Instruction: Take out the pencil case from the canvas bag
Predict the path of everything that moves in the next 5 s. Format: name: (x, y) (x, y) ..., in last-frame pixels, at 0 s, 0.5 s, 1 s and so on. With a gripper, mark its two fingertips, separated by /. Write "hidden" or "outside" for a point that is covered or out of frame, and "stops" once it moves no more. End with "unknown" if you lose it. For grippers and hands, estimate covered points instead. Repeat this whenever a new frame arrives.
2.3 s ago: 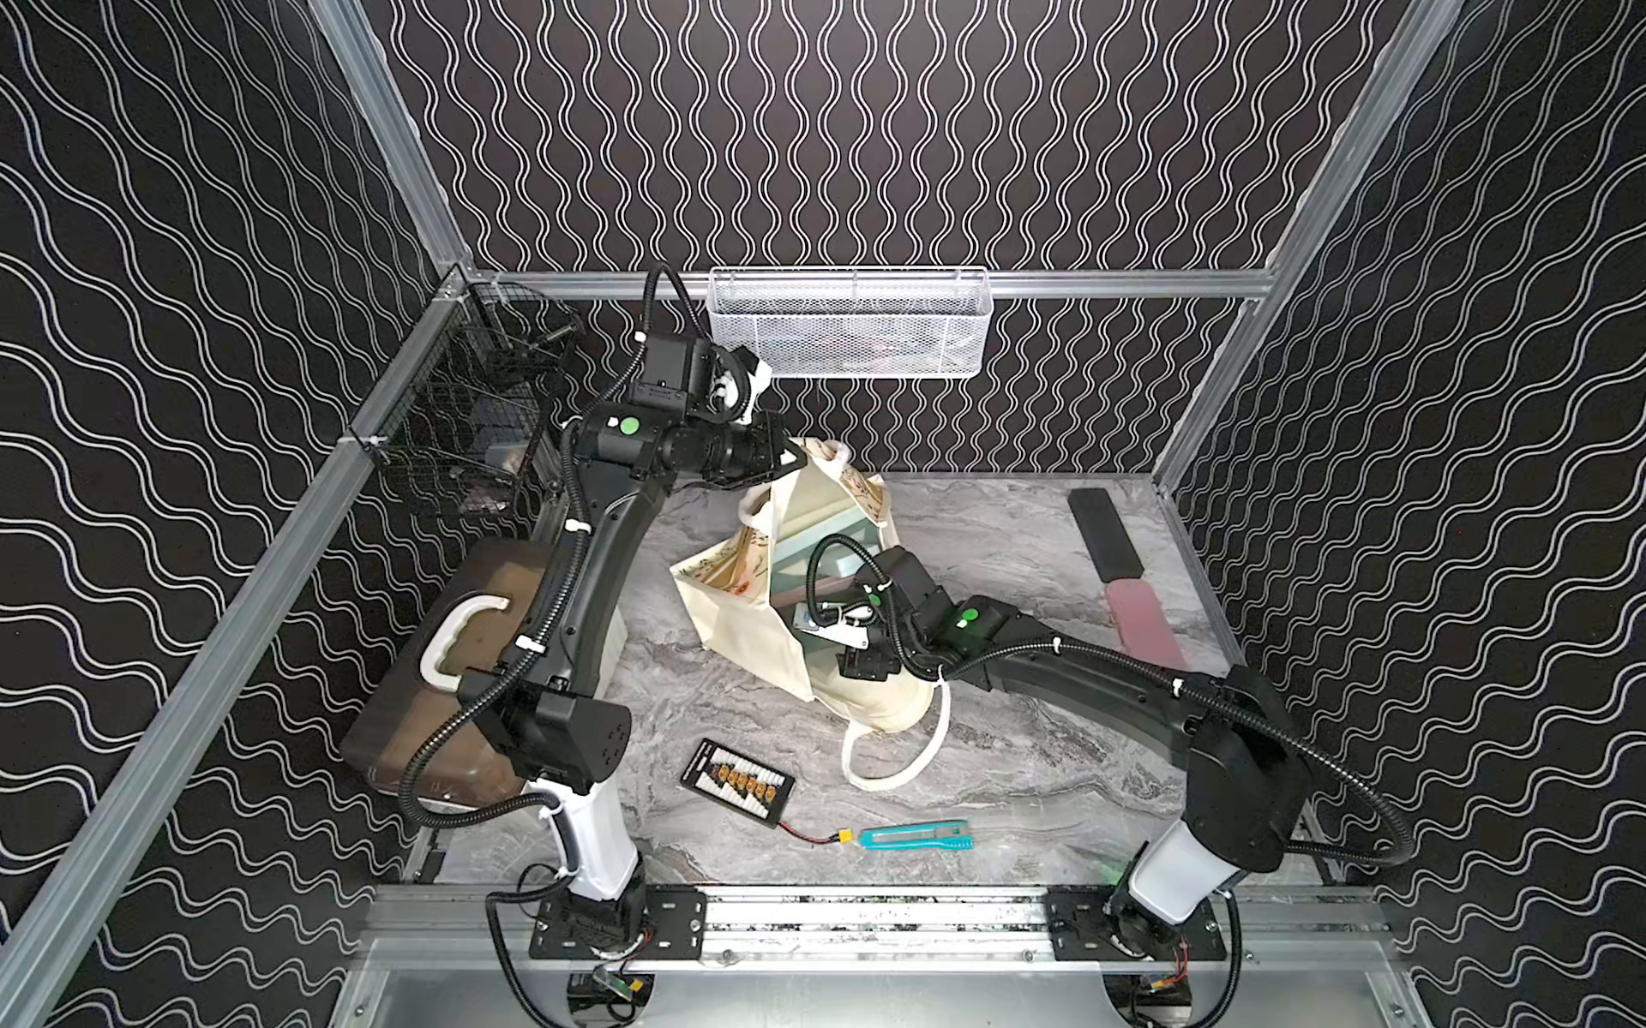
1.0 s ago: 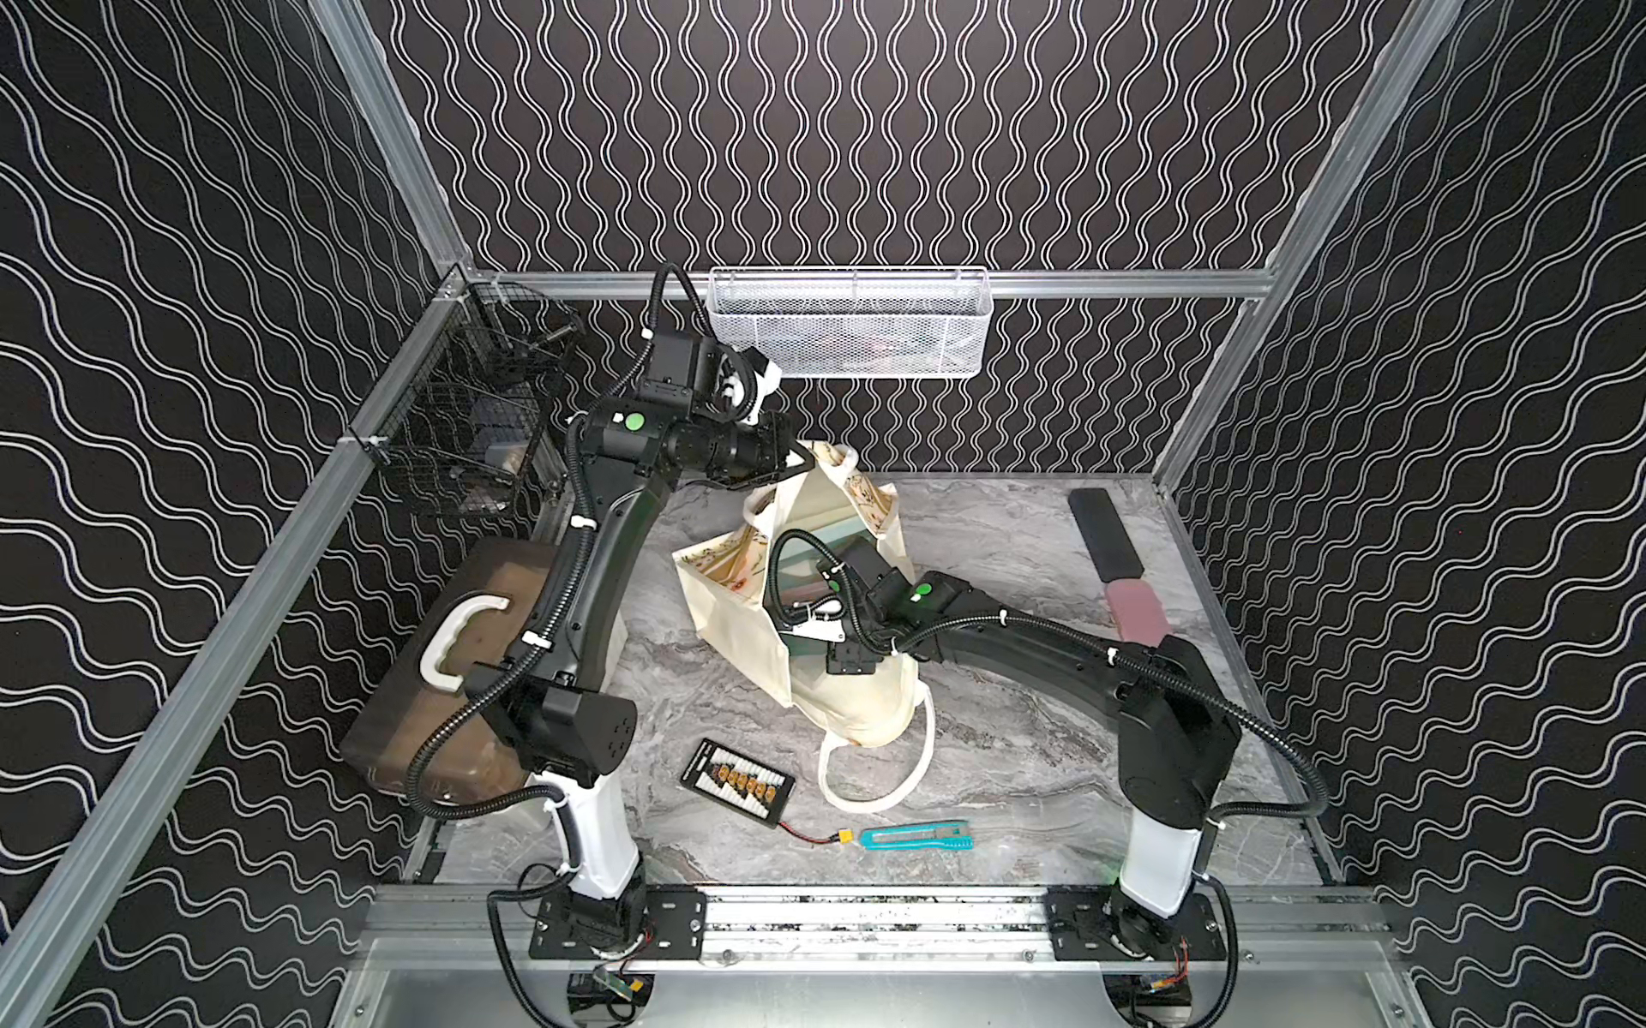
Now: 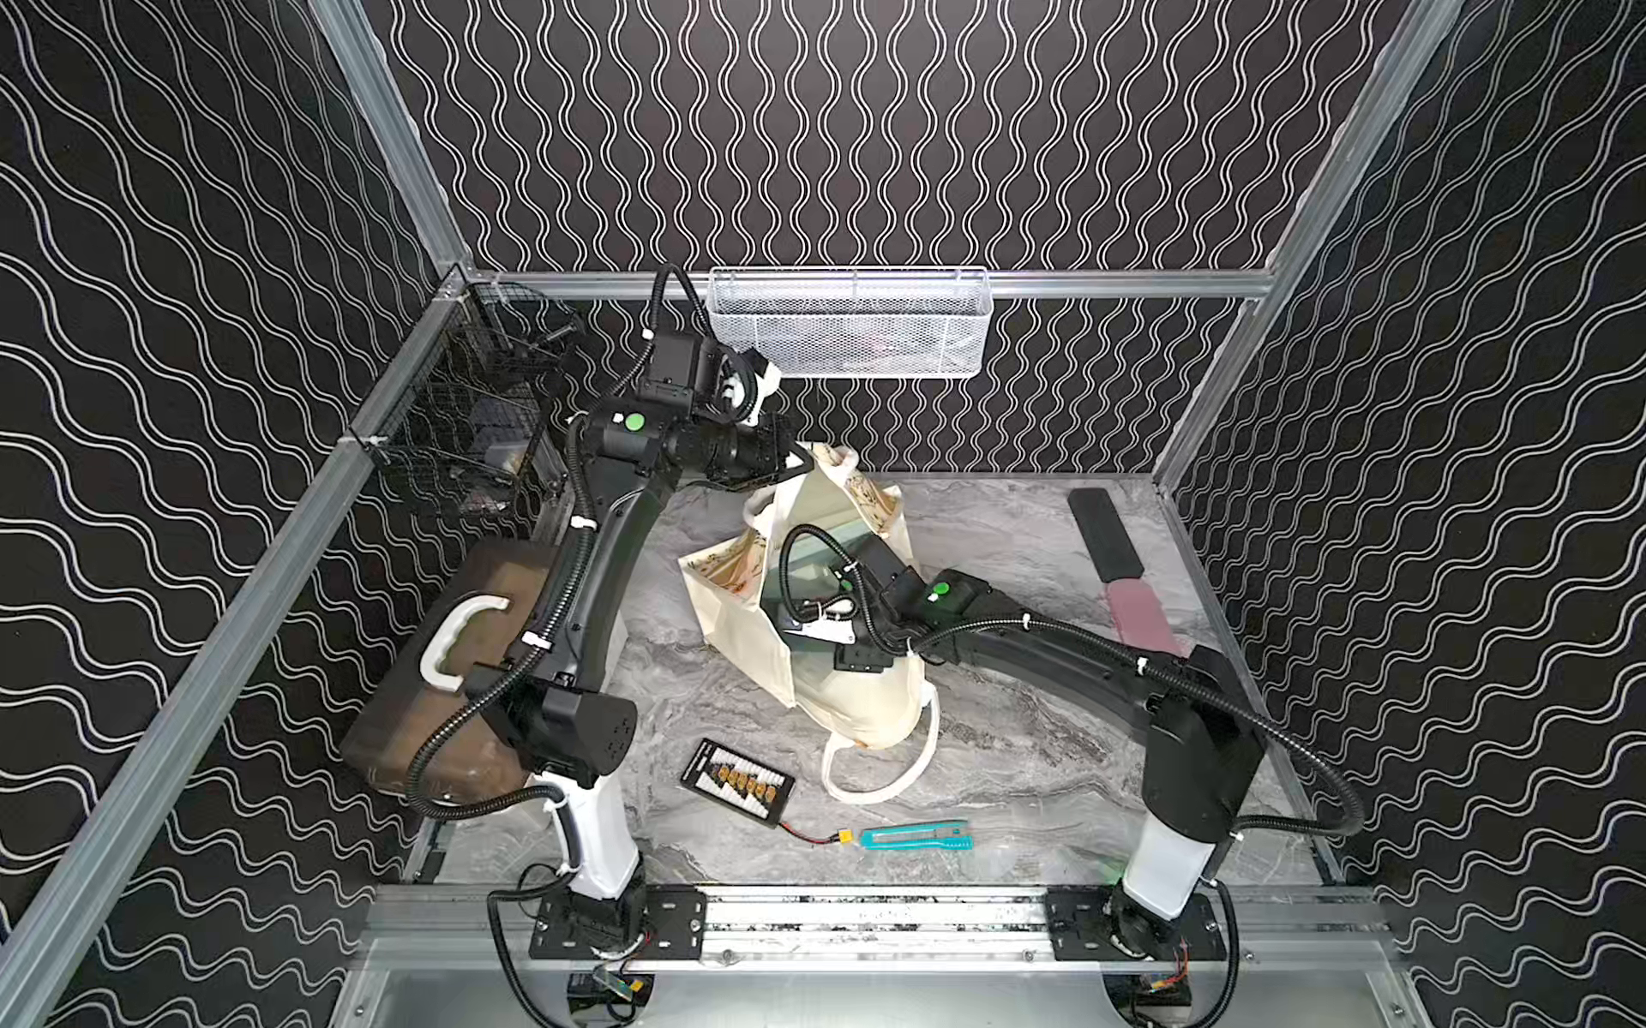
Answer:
cream canvas tote bag: (805, 591) (795, 590) (785, 589) (775, 586) stops
dark green pencil case: (826, 609) (838, 621) (851, 633) (881, 638) (951, 607) (1020, 548) (1042, 528) (1047, 531) (1045, 530) (1051, 534) (1057, 537)
light blue pencil case: (820, 576) (815, 580) (810, 584) (800, 584) stops
robot's left gripper: (812, 464)/(814, 463) (808, 465)/(810, 465) (798, 463)/(800, 463) (775, 459)/(778, 458) (754, 456)/(757, 456) stops
robot's right gripper: (838, 652)/(841, 602) (855, 661)/(860, 610) (876, 672)/(887, 620) (909, 695)/(932, 645) (967, 649)/(1009, 622) (1010, 567)/(1055, 564) (1030, 542)/(1071, 541) (1031, 549)/(1070, 546) stops

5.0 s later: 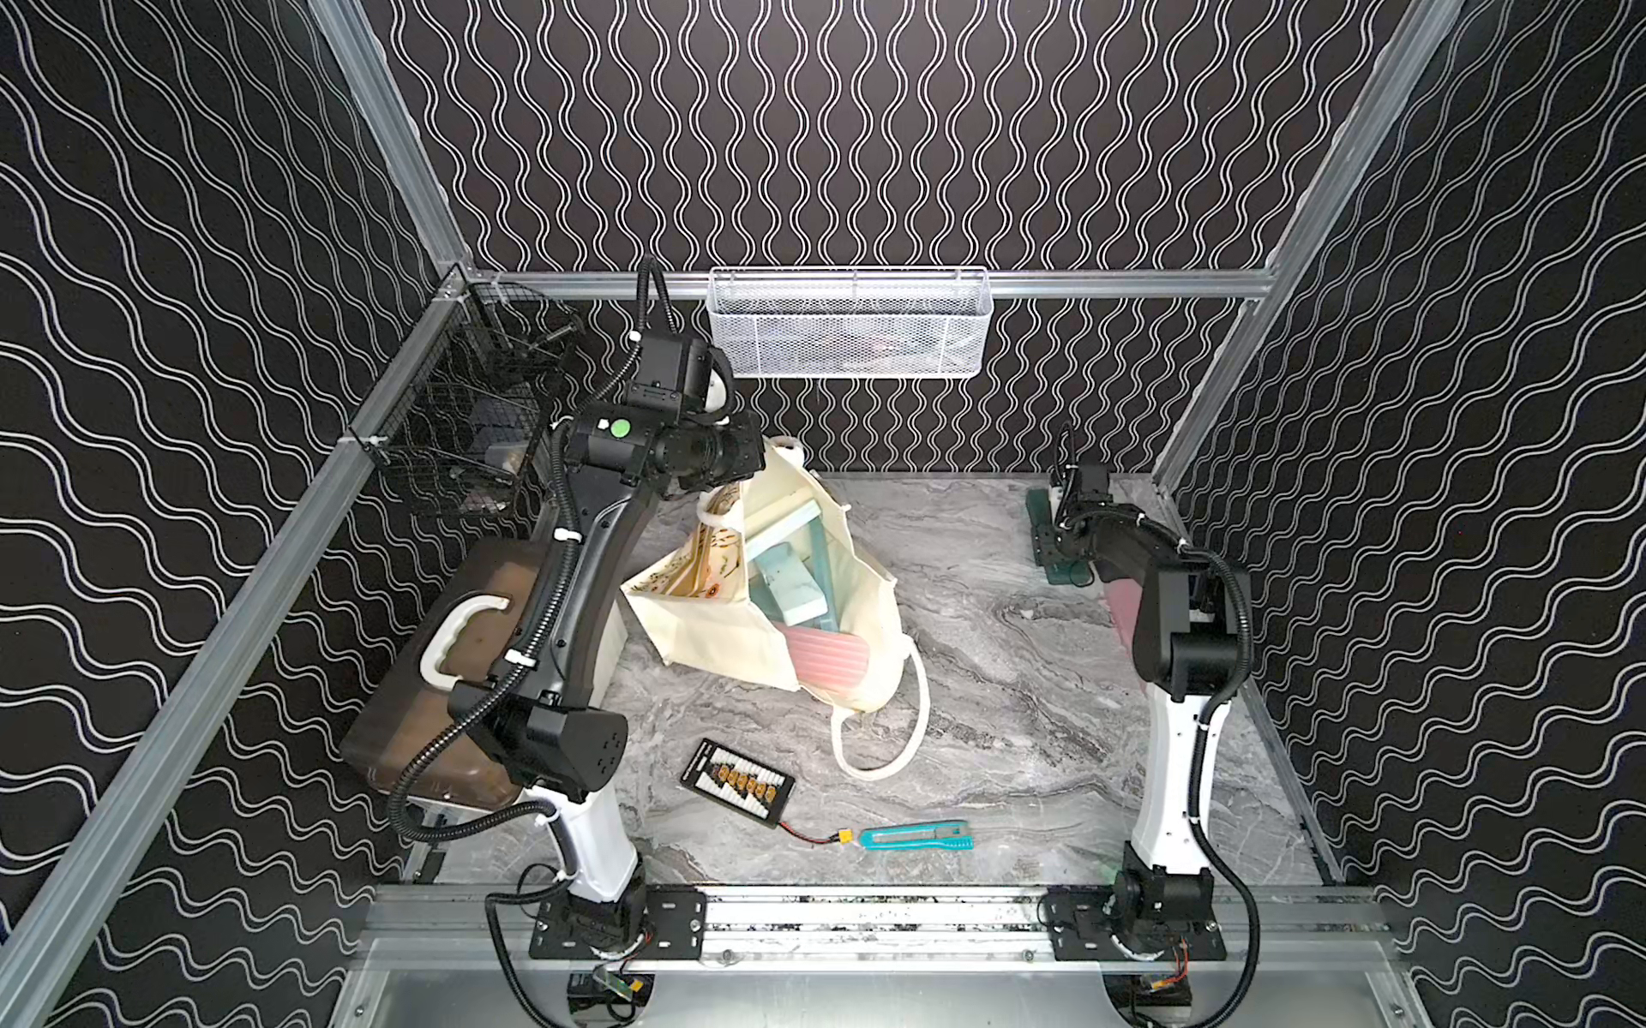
light blue pencil case: (790, 583) (799, 582) (813, 581) (814, 582) (815, 583) (813, 586) (806, 593) (796, 598) (800, 596) (819, 595) (839, 587)
robot's left gripper: (758, 456)/(761, 455) (767, 448)/(770, 447) (785, 451)/(788, 450) (791, 452)/(793, 451) (795, 453)/(797, 453) (797, 457)/(800, 456) (800, 463)/(803, 462) (802, 463)/(804, 463) (798, 473)/(801, 472) (794, 468)/(797, 467) (789, 461)/(791, 460)
robot's right gripper: (1042, 550)/(1081, 545) (1036, 517)/(1096, 512) (955, 529)/(1010, 504) (867, 663)/(889, 606) (833, 688)/(841, 639) (825, 656)/(830, 615) (815, 639)/(819, 599) (810, 620)/(813, 595) (815, 600)/(819, 584) (832, 605)/(838, 588) (852, 606)/(861, 588)

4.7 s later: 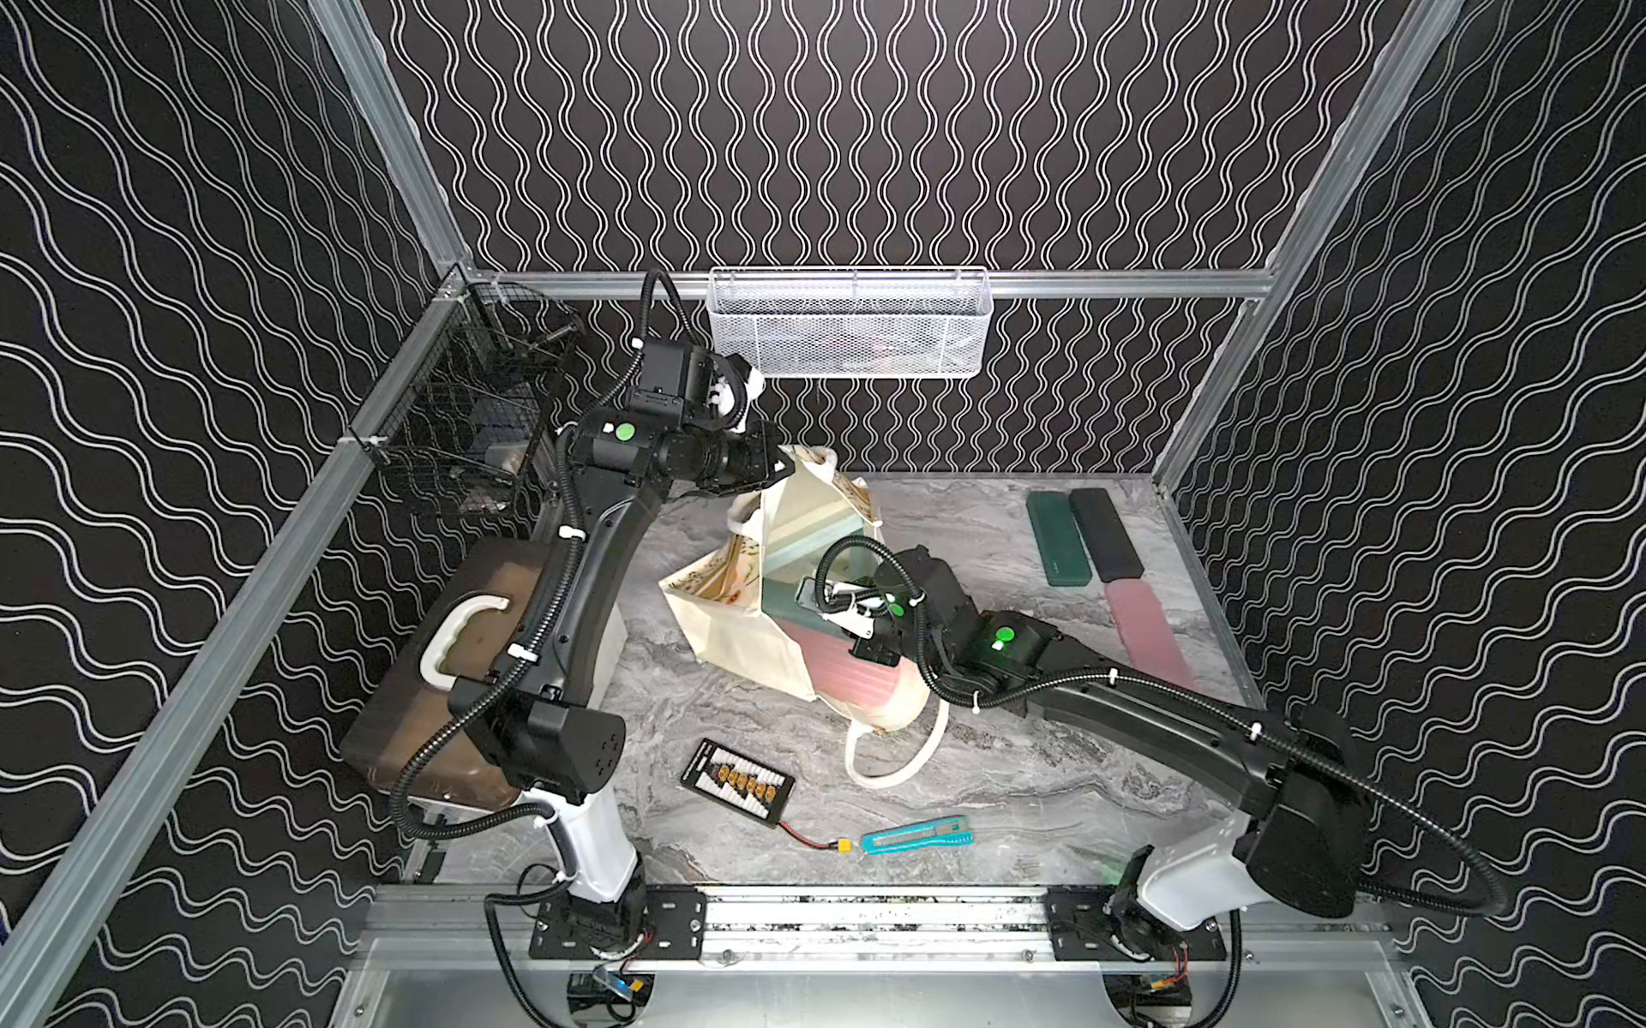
cream canvas tote bag: (792, 596) (784, 586) (775, 578) (760, 578) (764, 575) (765, 571) (766, 568) (772, 568) (771, 570) (777, 567) (784, 567)
light blue pencil case: (828, 596) (846, 581) (896, 568) (949, 546) (1029, 542) hidden hidden (1119, 622) (1116, 623) (1109, 631) (1105, 639)
pink ribbed pencil case: (841, 668) (815, 660) (820, 648) (800, 648) (810, 647) (809, 642) (808, 637) (820, 643) stops
teal pencil case: (813, 612) (800, 607) (795, 601) (778, 599) (784, 598) (783, 593) (782, 589) (793, 592) stops
robot's left gripper: (792, 467)/(795, 467) (782, 458)/(785, 457) (757, 450)/(760, 449) (751, 452)/(754, 451) (754, 455)/(757, 454) (759, 453)/(761, 452) (747, 444)/(750, 443) (750, 443)/(752, 441) (754, 440)/(756, 439) (765, 437)/(767, 435) (768, 440)/(770, 438)
robot's right gripper: (840, 604)/(847, 586) (870, 599)/(881, 581) (930, 582)/(941, 569) (992, 554)/(1005, 545) (1059, 559)/(1075, 564) (1120, 580)/(1130, 594) (1137, 601)/(1142, 618) (1134, 611)/(1136, 628) (1132, 619)/(1133, 635) (1130, 614)/(1130, 652) (1124, 646)/(1127, 688)

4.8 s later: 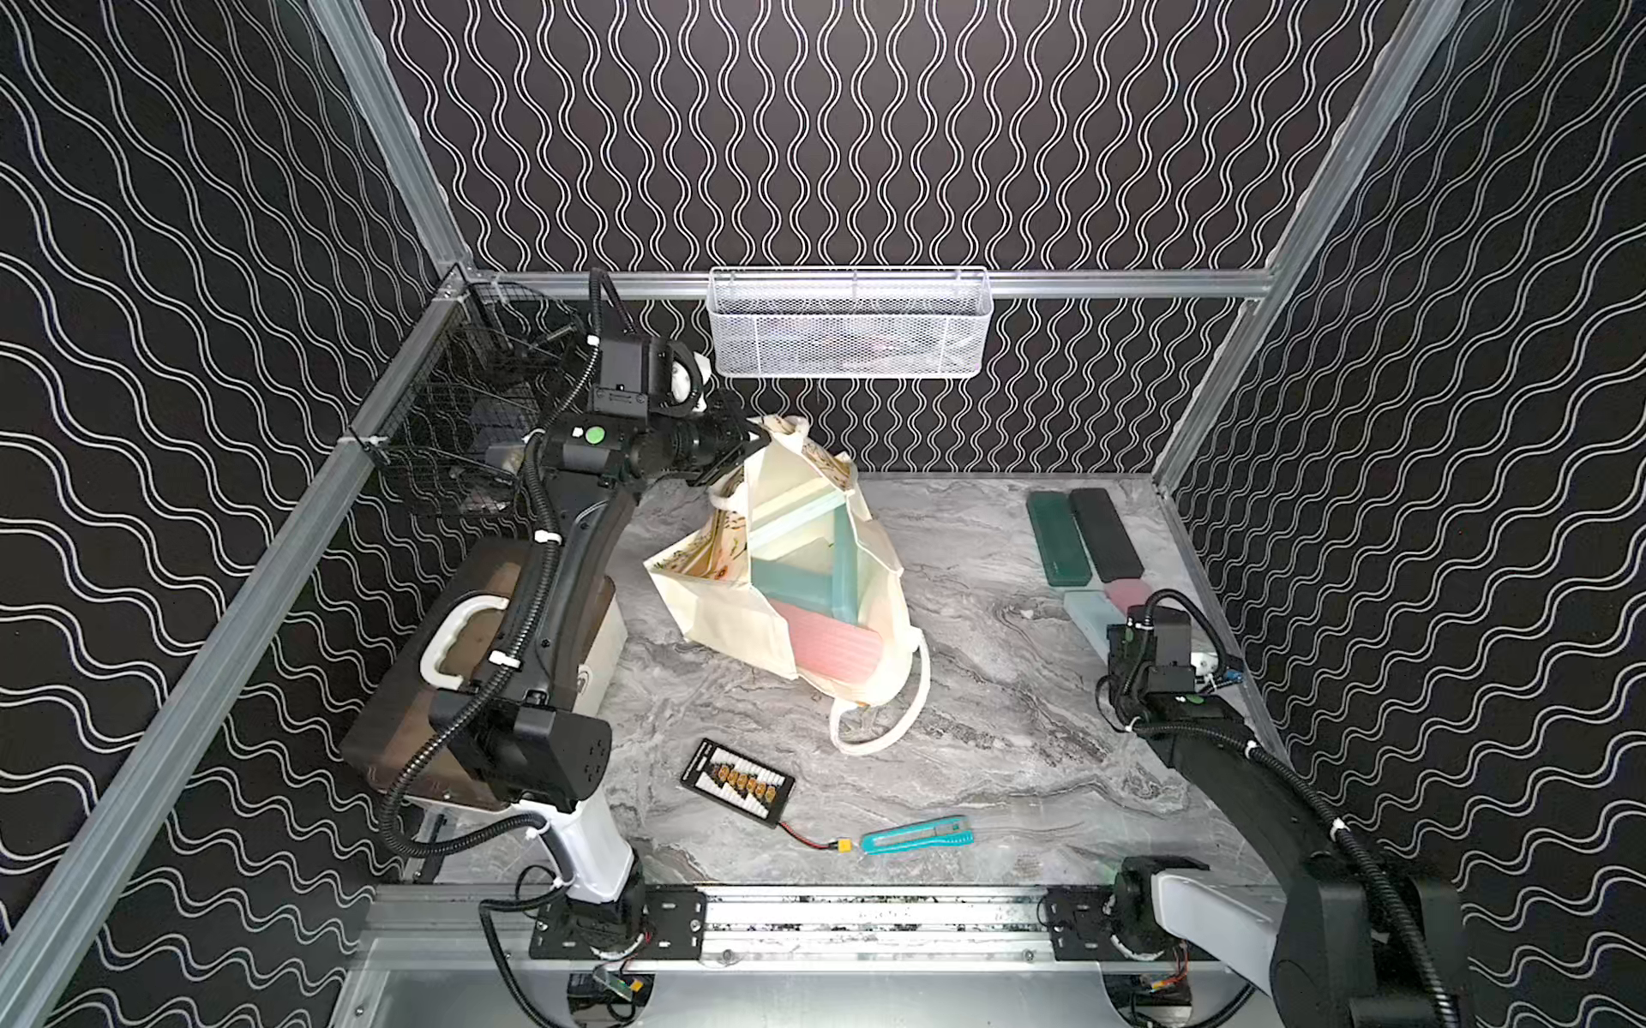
robot's left gripper: (767, 438)/(769, 436) (768, 440)/(770, 438) (771, 441)/(773, 439) (777, 434)/(779, 433) (780, 436)/(782, 435) (781, 436)/(783, 434) (781, 436)/(783, 435) (782, 435)/(784, 434) (793, 433)/(795, 432) stops
robot's right gripper: (1128, 629)/(1129, 670) (1120, 655)/(1126, 702) (1108, 630)/(1128, 674) (1048, 588)/(1081, 610) (939, 550)/(973, 541) (890, 597)/(900, 585) (823, 618)/(824, 617) (813, 618)/(814, 618) (816, 606)/(827, 599) (807, 607)/(839, 583) (802, 598)/(838, 570)

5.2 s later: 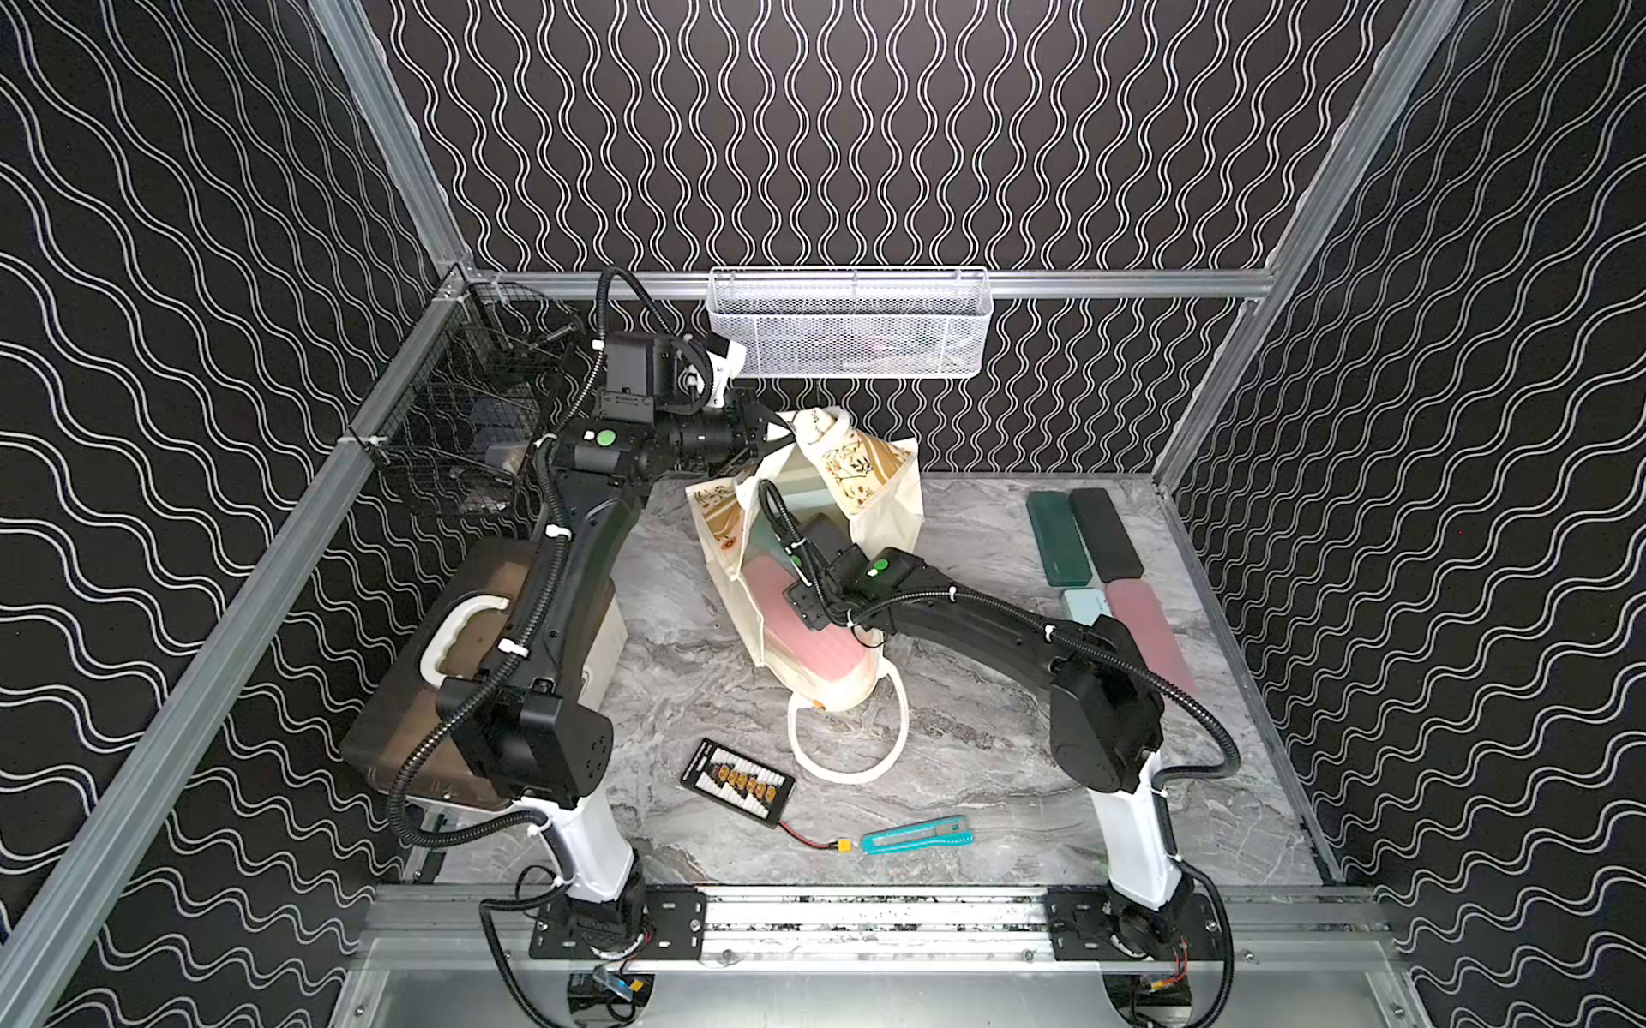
cream canvas tote bag: (810, 553) (817, 554) (810, 574) (808, 575) (814, 572) (820, 572) (816, 576) (815, 578) (784, 580) (765, 575) (760, 573)
pink ribbed pencil case: (805, 619) (812, 621) (833, 653) (831, 653) (822, 648) (817, 646) (818, 629) (817, 600) (838, 577) (917, 544) (989, 537)
teal pencil case: (802, 553) (809, 556) (812, 586) (814, 587) (815, 579) (815, 580) (815, 587) hidden (787, 607) (783, 603) (776, 599)
robot's left gripper: (801, 432)/(803, 431) (804, 433)/(805, 432) (807, 441)/(809, 439) (808, 441)/(809, 440) (808, 443)/(809, 442) (810, 447)/(811, 446) (810, 444)/(812, 443) (806, 445)/(807, 444) (782, 442)/(784, 441) (745, 448)/(748, 447) (732, 445)/(735, 444)
robot's right gripper: (803, 595)/(838, 567) (816, 587)/(830, 575) (798, 618)/(835, 592) (789, 656)/(839, 621) (792, 678)/(839, 640) (803, 688)/(842, 649) (809, 675)/(846, 641) (815, 660)/(856, 630) (840, 653)/(880, 618) (908, 615)/(952, 588) (977, 573)/(1024, 570)

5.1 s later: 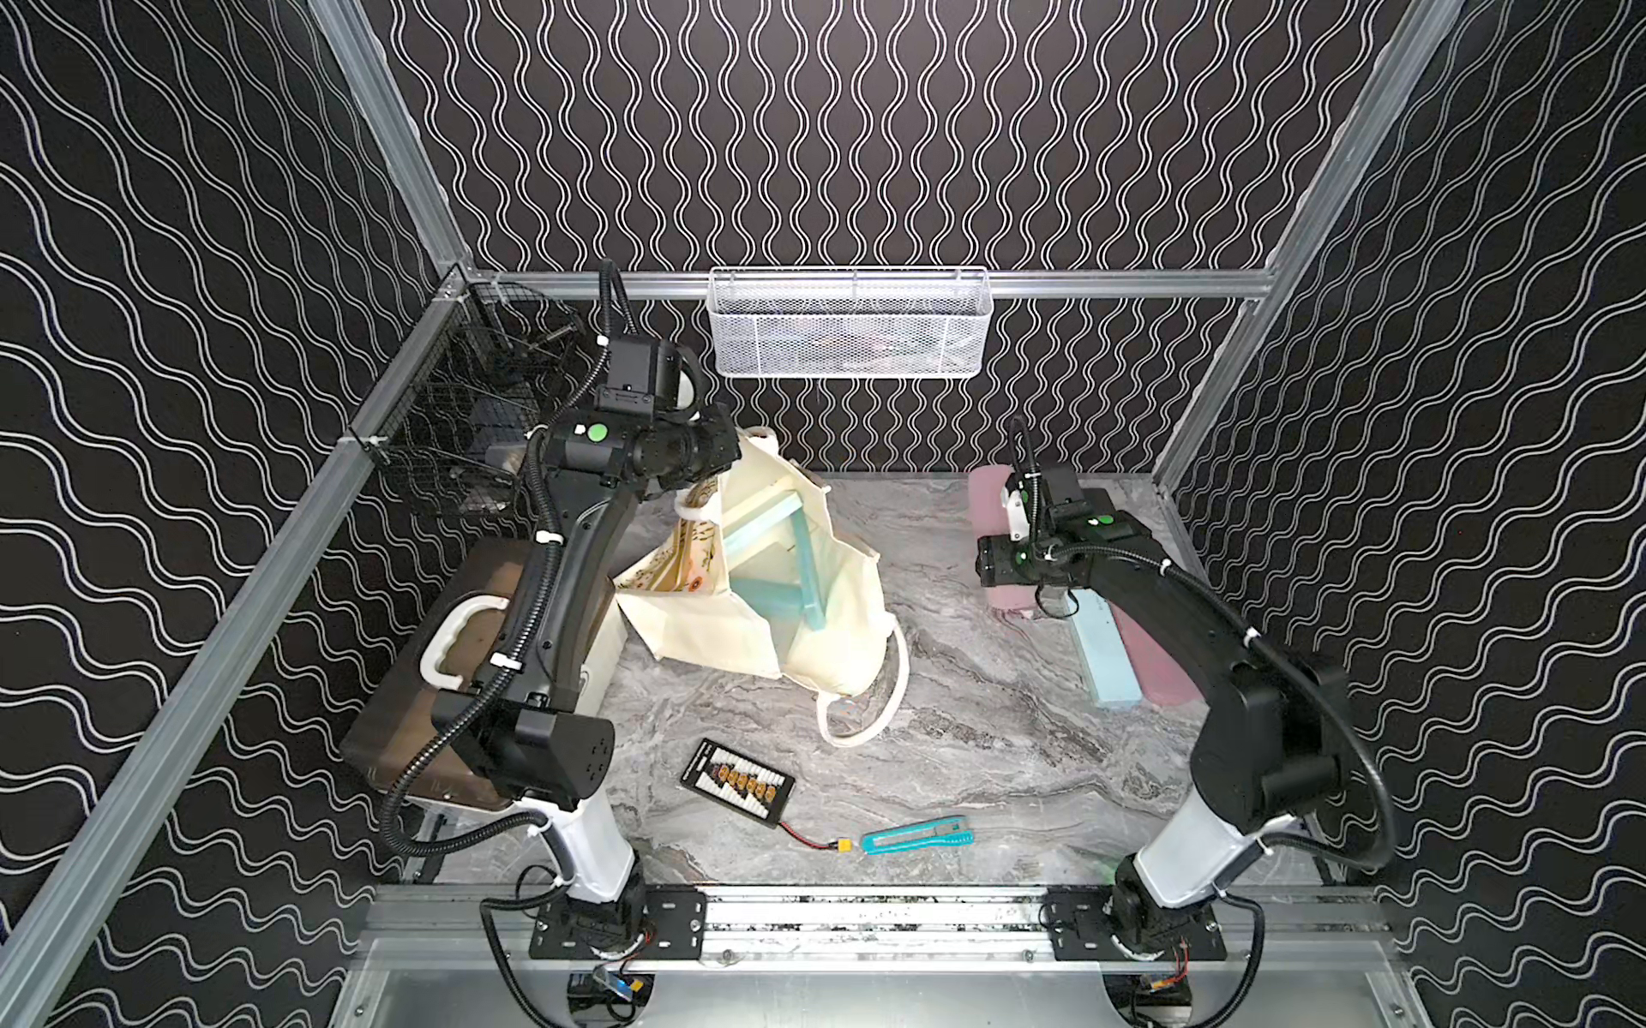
cream canvas tote bag: (759, 573) (761, 586) (779, 578) (778, 578) (784, 576) (798, 574) stops
teal pencil case: (774, 599) (777, 614) (790, 604) (789, 602) (792, 596) (805, 596) (820, 601) (838, 607) stops
robot's left gripper: (734, 449)/(737, 448) (746, 460)/(749, 458) (760, 452)/(763, 451) (763, 448)/(765, 447) (774, 448)/(776, 447) (797, 439)/(799, 438) (812, 453)/(814, 452) (804, 451)/(806, 450) stops
robot's right gripper: (980, 567)/(1027, 564) (991, 551)/(1034, 551) (995, 555)/(1036, 553) (993, 552)/(1036, 550) (996, 538)/(1045, 537) (964, 540)/(1010, 535) (870, 587)/(894, 570) (852, 622)/(868, 610) (853, 616)/(874, 604) (848, 601)/(879, 586) (863, 601)/(888, 591)

